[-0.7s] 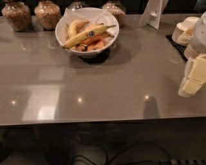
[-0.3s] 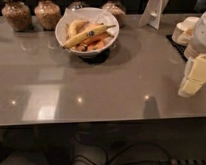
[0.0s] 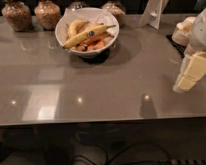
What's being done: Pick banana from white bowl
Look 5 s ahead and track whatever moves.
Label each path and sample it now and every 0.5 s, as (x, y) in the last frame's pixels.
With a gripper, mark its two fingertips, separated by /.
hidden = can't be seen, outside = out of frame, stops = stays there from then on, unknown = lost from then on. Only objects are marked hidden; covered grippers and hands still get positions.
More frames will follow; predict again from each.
robot gripper: (178, 90)/(178, 33) (145, 67)/(147, 14) (129, 56)/(132, 5) (121, 49)/(125, 3) (113, 43)/(118, 0) (113, 43)/(118, 1) (111, 42)/(109, 5) (106, 41)/(99, 12) (102, 43)/(95, 16) (98, 43)/(91, 19) (94, 42)/(88, 23)

